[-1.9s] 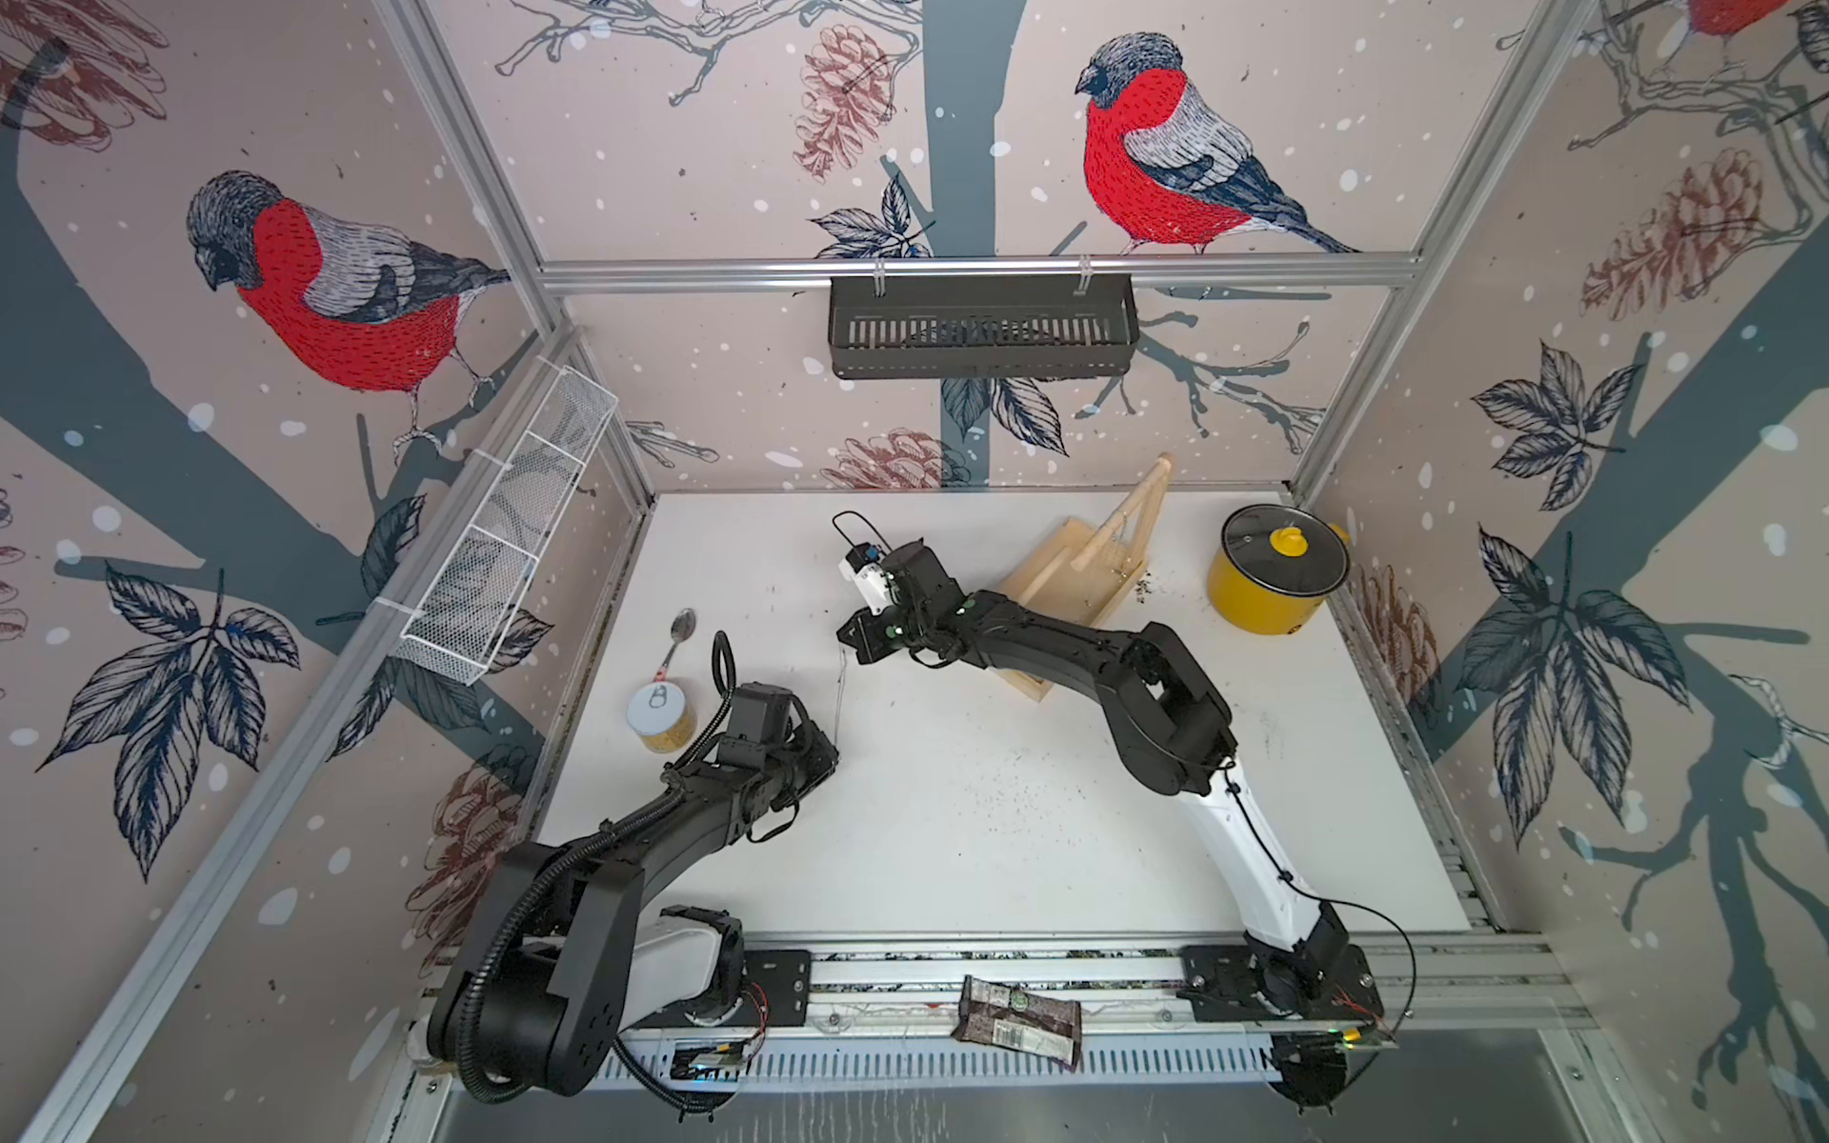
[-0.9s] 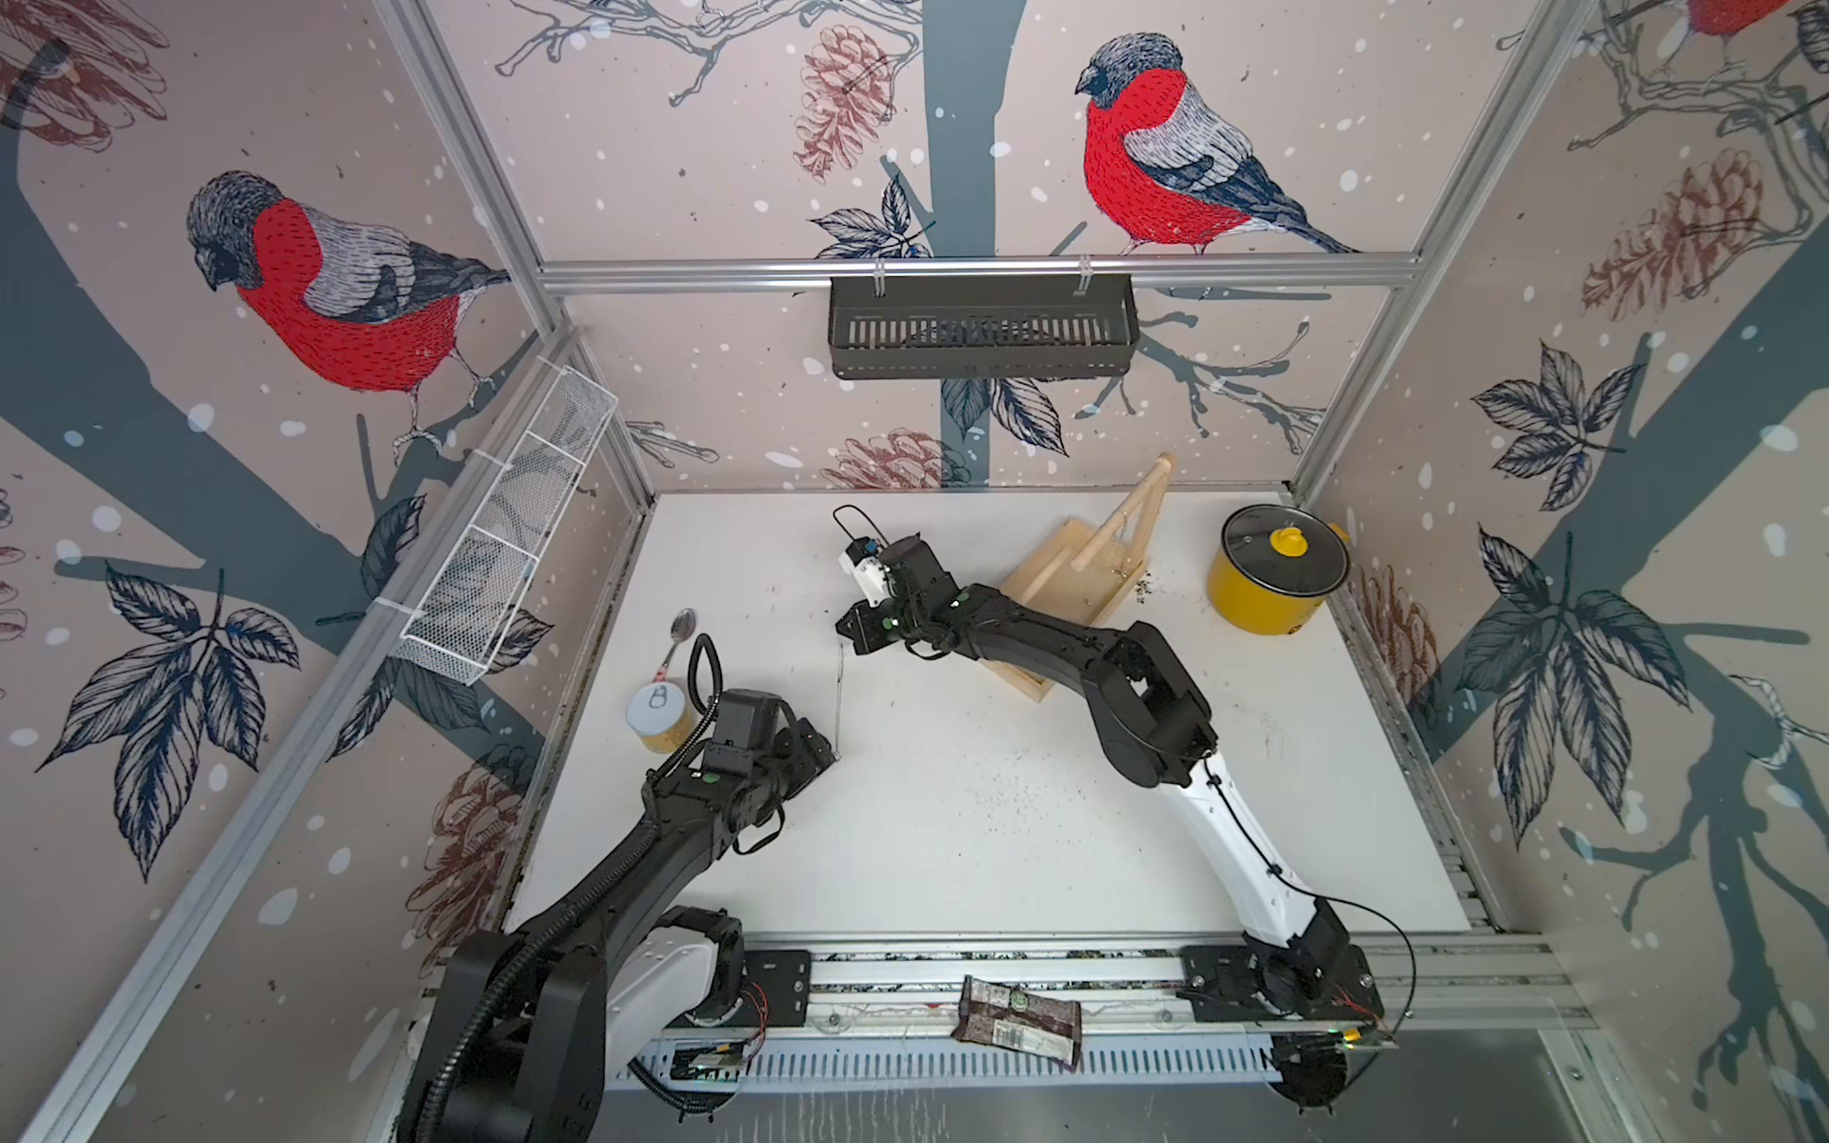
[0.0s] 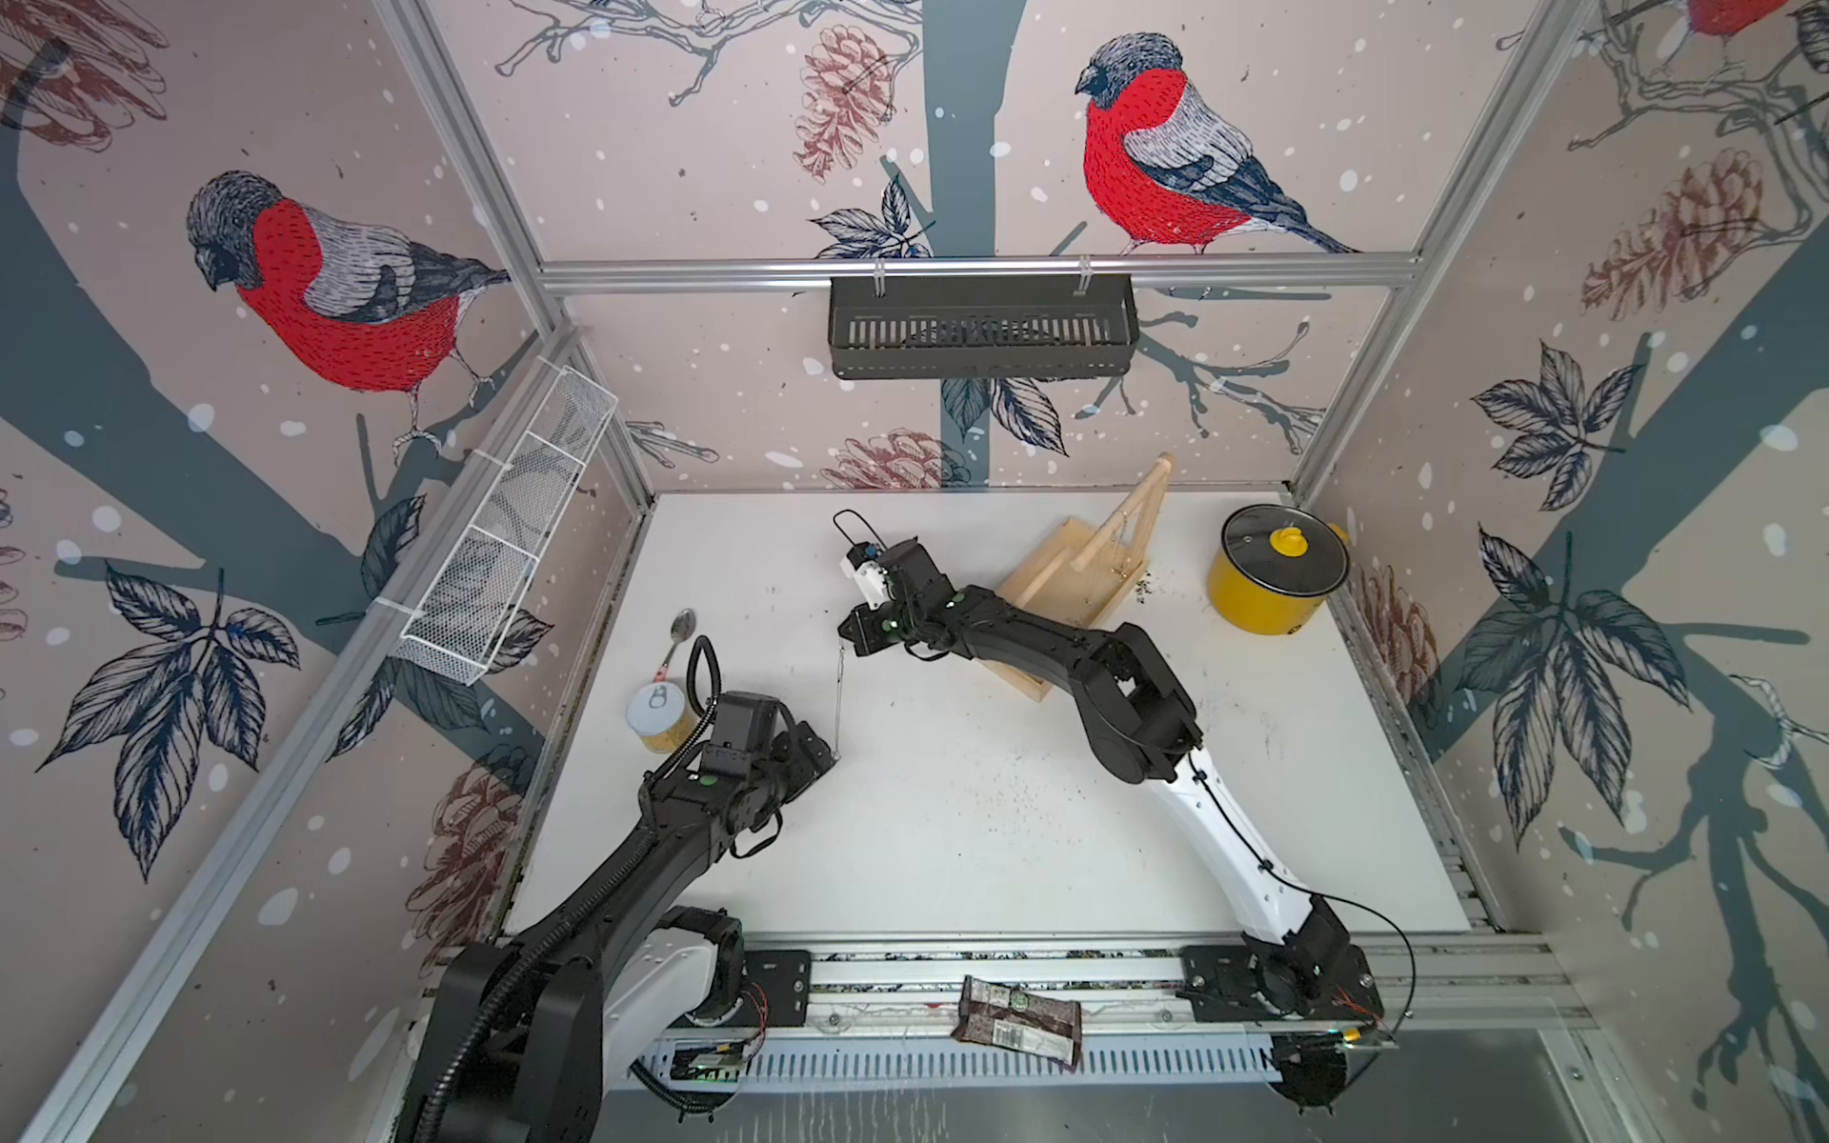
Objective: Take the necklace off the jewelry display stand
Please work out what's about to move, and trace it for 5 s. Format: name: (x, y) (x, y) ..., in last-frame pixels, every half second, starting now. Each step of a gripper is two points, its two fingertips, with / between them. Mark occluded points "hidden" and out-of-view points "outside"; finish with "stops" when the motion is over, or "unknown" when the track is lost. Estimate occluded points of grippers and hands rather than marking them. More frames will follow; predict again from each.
robot's left gripper: (778, 790)/(826, 748) (781, 790)/(828, 748) (781, 789)/(828, 748) (782, 789)/(830, 746) (782, 736)/(831, 693) (834, 655)/(882, 630) (948, 593)/(1002, 581) (991, 576)/(1043, 564) stops
robot's right gripper: (839, 631)/(840, 631) (841, 636)/(842, 635) (840, 634)/(844, 632) (837, 625)/(848, 621) (813, 559)/(848, 547) (927, 461)/(985, 446) (1130, 506)/(1187, 512) (1119, 563)/(1159, 567) (1110, 562)/(1142, 563) (1107, 550)/(1132, 550) (1101, 549)/(1121, 548)

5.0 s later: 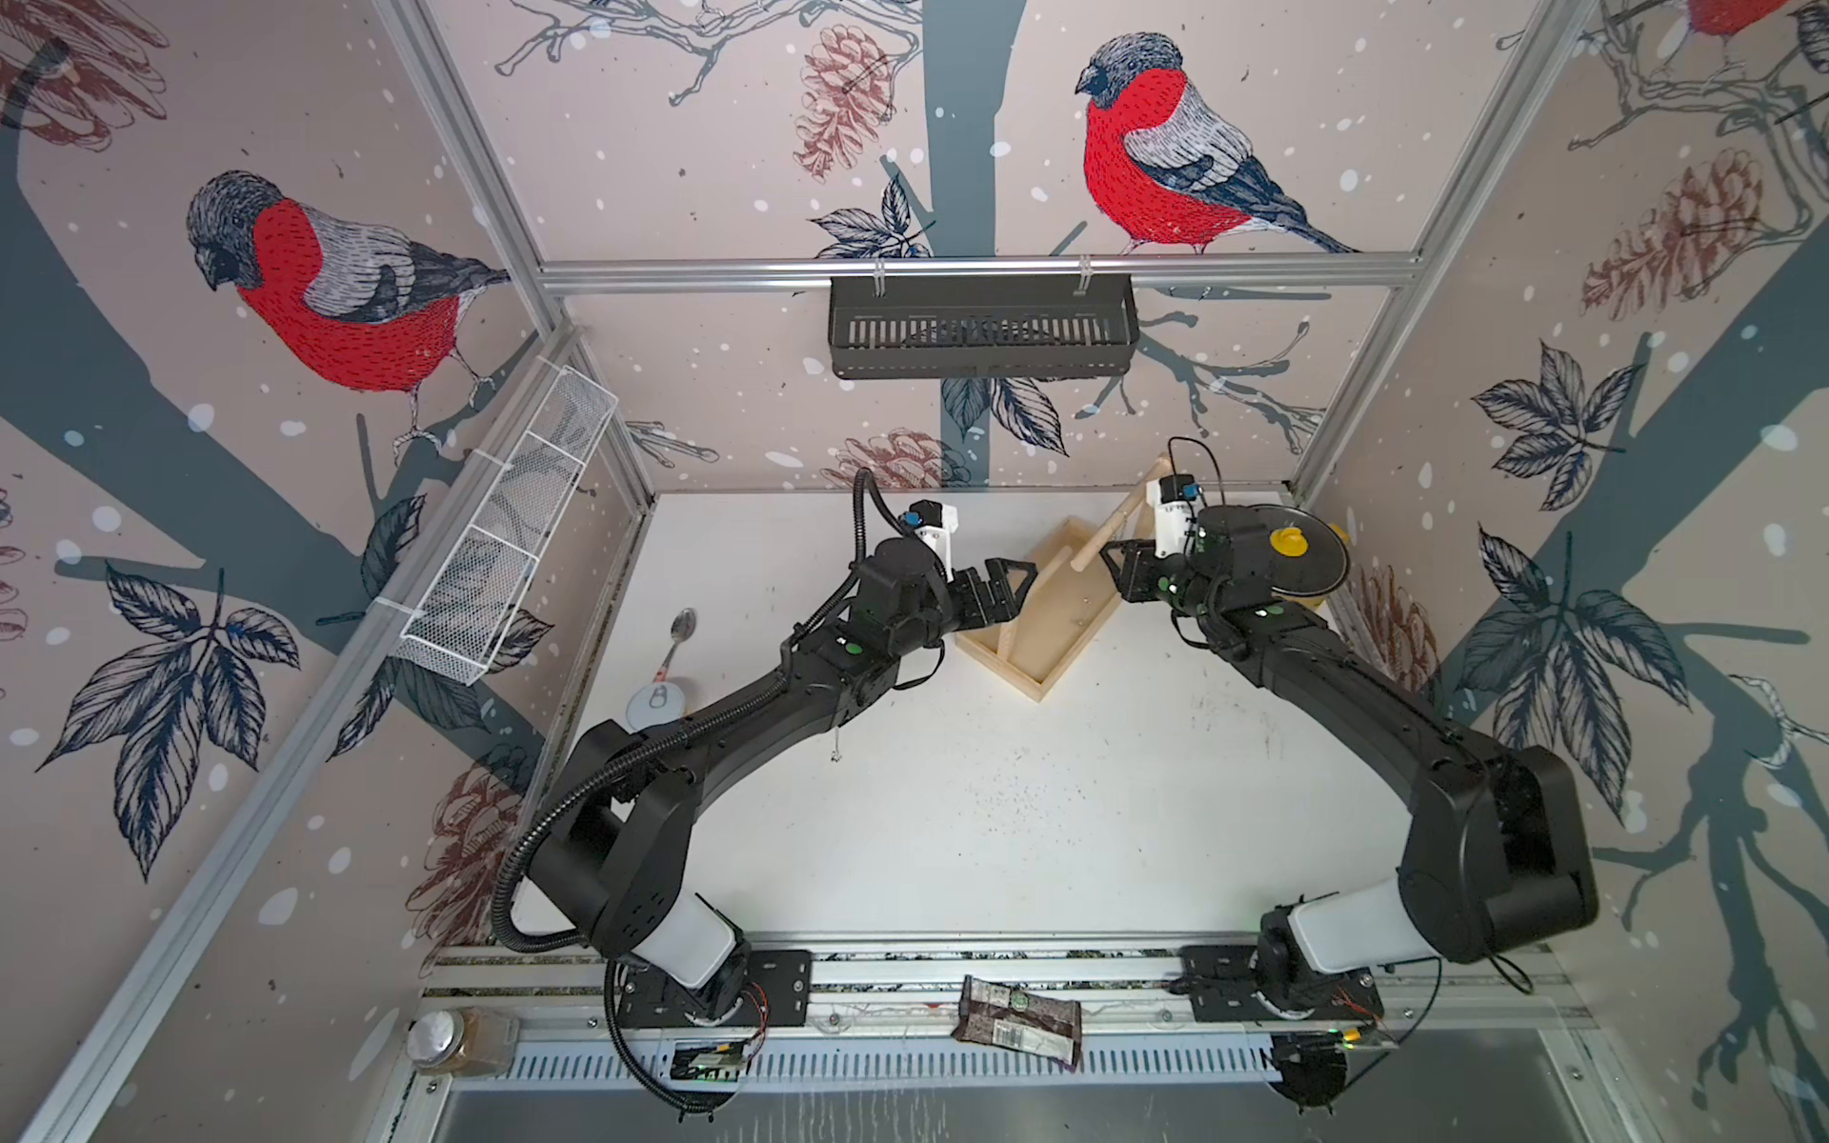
thin necklace with small pendant: hidden hidden hidden hidden hidden (1100, 574) (1088, 574) (1073, 574) (1050, 574) (1029, 572) (1011, 568)
robot's left gripper: (982, 579)/(1034, 569) (980, 582)/(1032, 571) (979, 584)/(1029, 573) (976, 588)/(1026, 576) (976, 593)/(1026, 582) (976, 595)/(1026, 583) (975, 610)/(1026, 599) (979, 616)/(1032, 616) (983, 616)/(1036, 622) (963, 618)/(1019, 627) (944, 603)/(1002, 611)
robot's right gripper: (1101, 549)/(1121, 548) (1099, 547)/(1113, 546) (1102, 546)/(1111, 546) (1102, 545)/(1109, 545) (1099, 544)/(1102, 543) (1100, 542)/(1101, 542) (1090, 532)/(1091, 532) (1081, 525)/(1083, 525) (1060, 517)/(1062, 516) (1032, 505)/(1033, 505) (1005, 500)/(1006, 499)

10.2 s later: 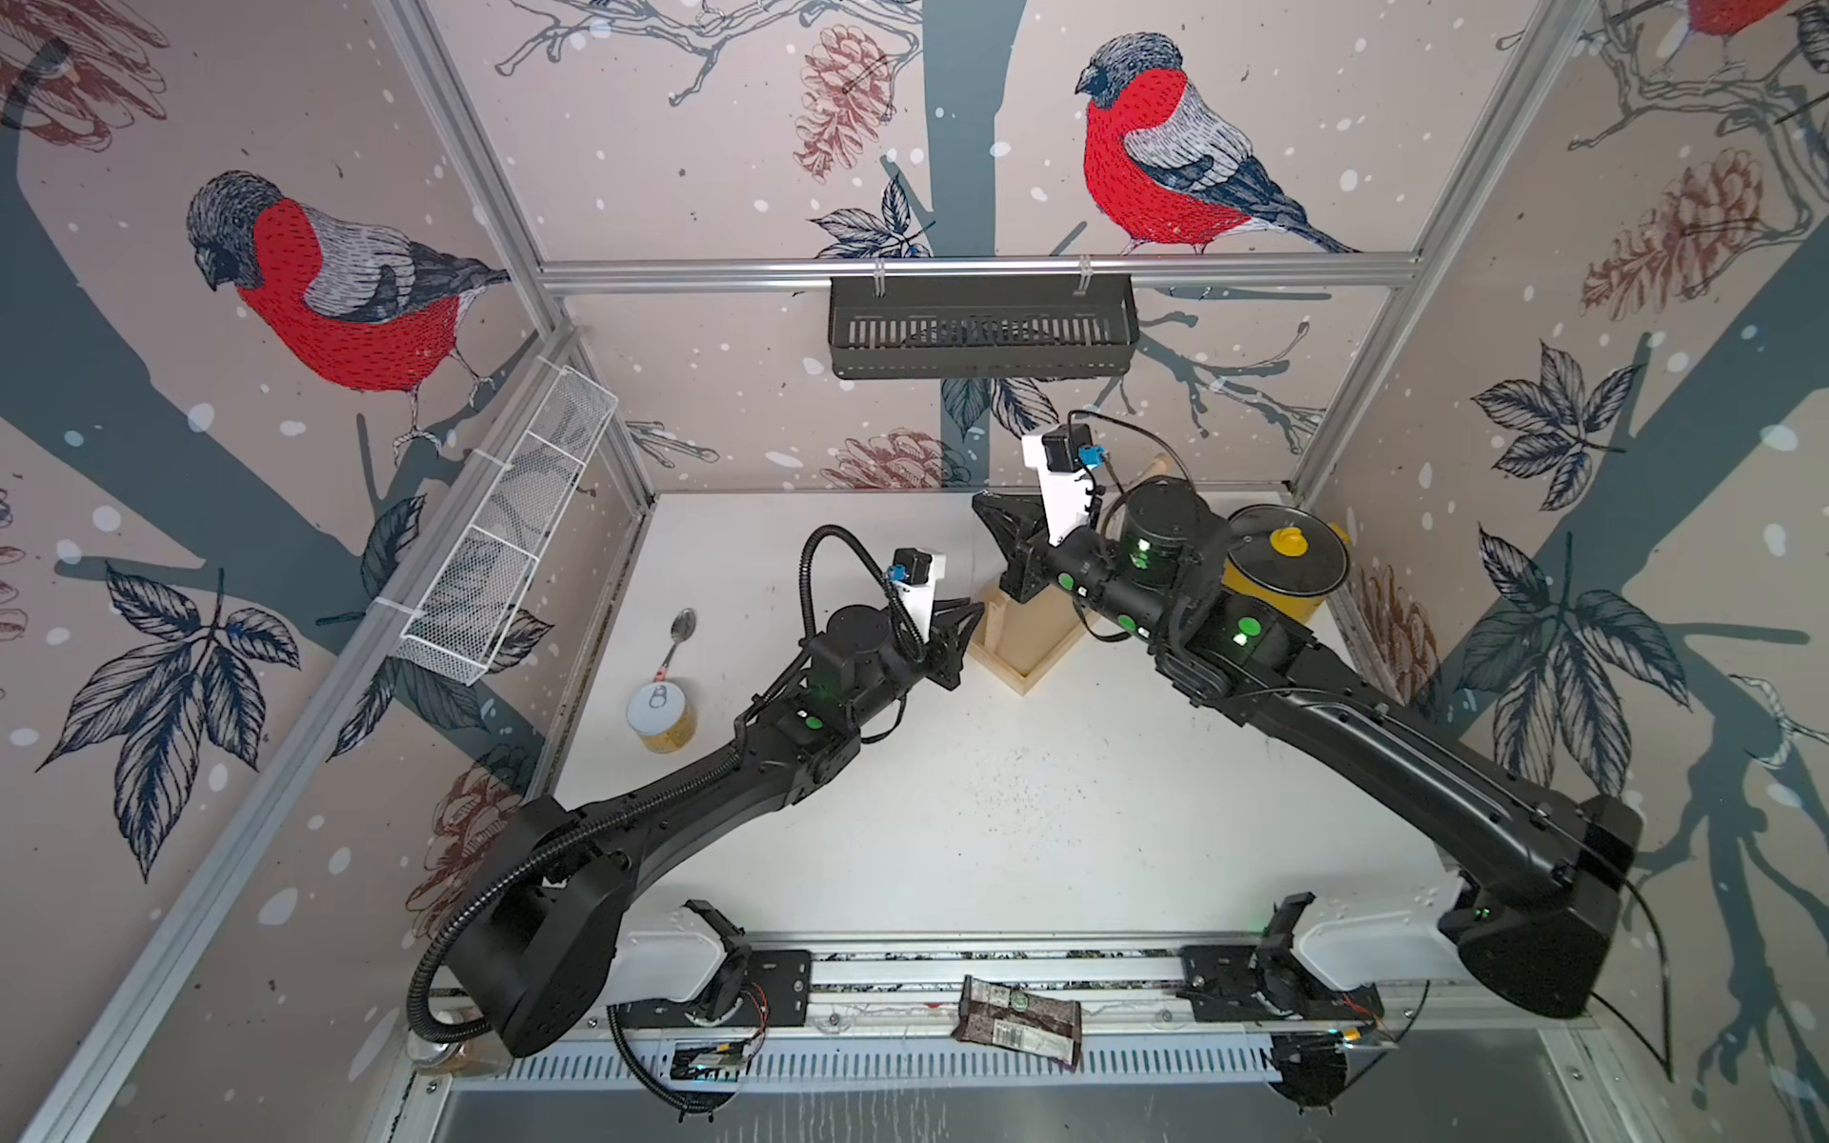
thin necklace with small pendant: (974, 569) (977, 569) (977, 569) (977, 569) (977, 571) (957, 617) (933, 666) (906, 692) (886, 698) stops
robot's left gripper: (972, 601)/(983, 606) (974, 603)/(982, 606) (975, 607)/(983, 611) (977, 611)/(979, 612) (976, 617)/(978, 618) (952, 668)/(954, 669) (929, 732)/(931, 732) (892, 765)/(894, 764) stops
robot's right gripper: (974, 501)/(976, 499) (977, 502)/(978, 501) (978, 500)/(979, 499) (978, 499)/(979, 498) (979, 507)/(980, 506) (964, 551)/(965, 551) (939, 604)/(940, 603) (907, 622)/(909, 622) (885, 631)/(887, 631) stops

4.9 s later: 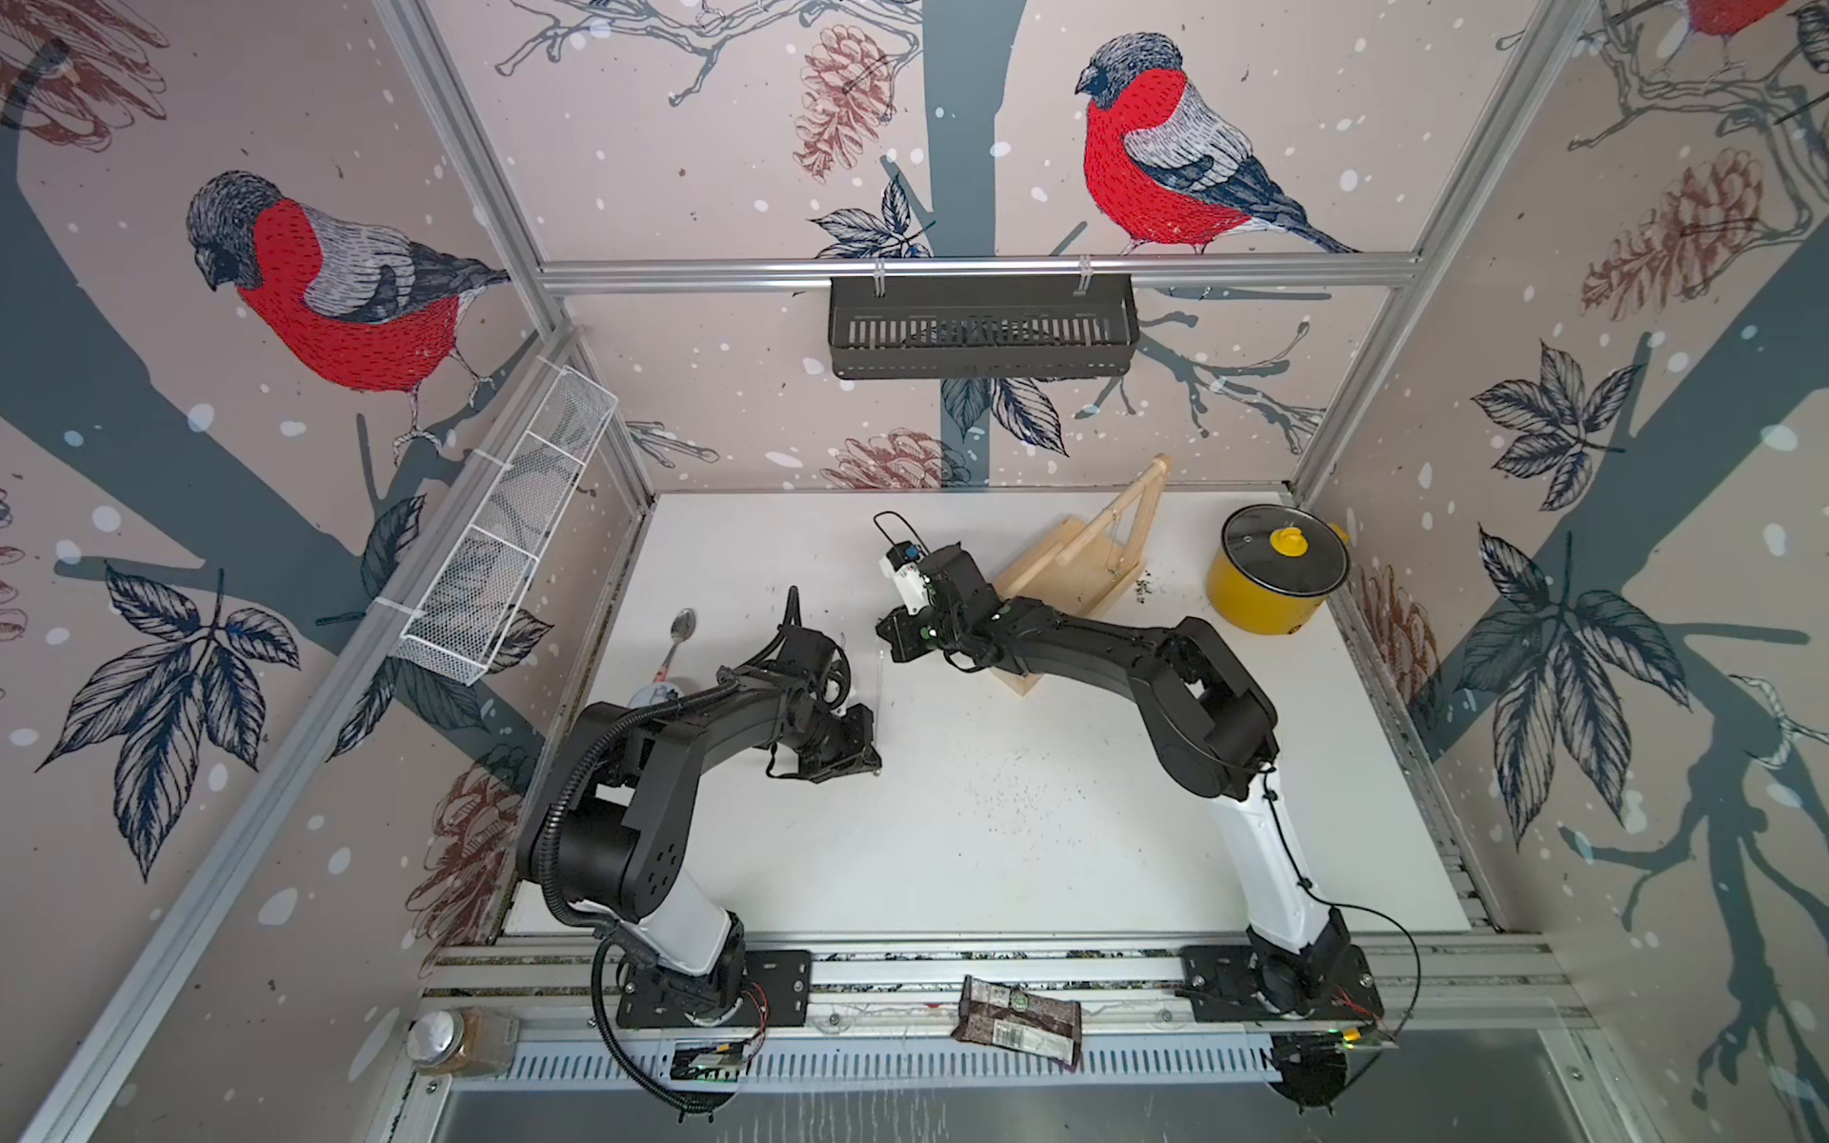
robot's left gripper: (877, 765)/(879, 764) (880, 761)/(882, 760) (875, 757)/(882, 755) (863, 752)/(875, 748) (844, 729)/(875, 721) (839, 716)/(892, 702) (833, 720)/(889, 702) (822, 722)/(872, 695) stops

